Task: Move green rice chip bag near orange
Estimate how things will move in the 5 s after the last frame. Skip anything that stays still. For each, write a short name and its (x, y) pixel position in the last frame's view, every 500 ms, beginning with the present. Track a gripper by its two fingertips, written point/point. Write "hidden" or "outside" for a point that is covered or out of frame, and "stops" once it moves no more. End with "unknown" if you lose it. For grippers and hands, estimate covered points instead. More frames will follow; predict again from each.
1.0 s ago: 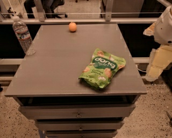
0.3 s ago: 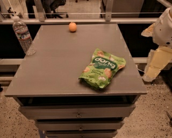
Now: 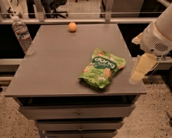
green rice chip bag: (102, 68) (102, 68) (102, 68) (101, 69) (100, 69) (101, 67) (105, 61) (110, 61) (109, 57) (104, 45) (99, 34)
robot gripper: (133, 82)/(132, 41) (114, 84)/(121, 48) (98, 87)/(109, 53) (94, 87)/(106, 56) (90, 88)/(102, 60) (92, 82)/(101, 64) (98, 70)/(102, 62) (105, 64)/(108, 58) (105, 59)/(107, 53) (100, 46)/(102, 42) (95, 34)/(97, 30)

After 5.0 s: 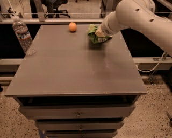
green rice chip bag: (99, 34) (97, 31) (95, 29) (93, 27) (91, 27) (90, 28) (89, 28) stops
robot gripper: (95, 34)/(97, 30) (92, 31)/(95, 27) (90, 29)/(92, 25) (88, 28)/(90, 24) (87, 29)/(89, 25) (85, 29)/(88, 25) (84, 31)/(88, 24) (83, 36)/(88, 22) (81, 42)/(89, 19) (88, 37)/(97, 16) (98, 36)/(111, 14)

